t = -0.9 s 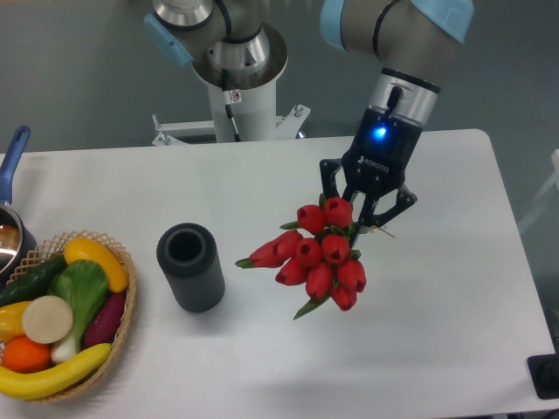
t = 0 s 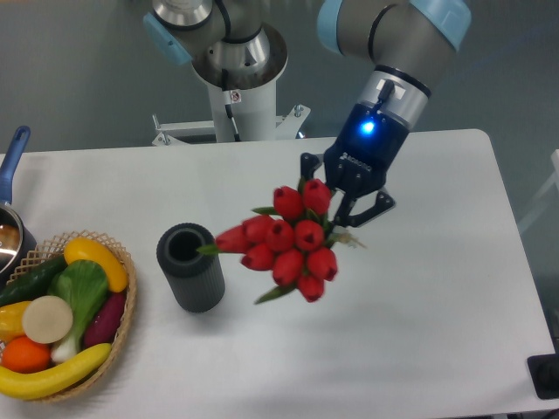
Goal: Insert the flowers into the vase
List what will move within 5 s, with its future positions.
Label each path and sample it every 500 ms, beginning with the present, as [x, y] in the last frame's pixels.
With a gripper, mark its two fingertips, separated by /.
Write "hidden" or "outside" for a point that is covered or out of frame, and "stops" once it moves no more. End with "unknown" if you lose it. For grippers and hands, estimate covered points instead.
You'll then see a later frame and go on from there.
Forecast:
red tulip bouquet: [287, 241] [193, 207] [111, 180] [97, 168] [108, 186] [119, 205] [131, 219] [143, 230] [148, 233] [152, 235] [154, 243]
gripper: [323, 247]/[306, 237] [230, 236]/[215, 222] [135, 214]/[124, 197] [129, 198]/[119, 182] [134, 210]/[124, 194] [146, 228]/[136, 212] [160, 242]/[149, 225] [168, 248]/[158, 232] [171, 253]/[159, 236] [171, 254]/[160, 236] [181, 262]/[159, 227]

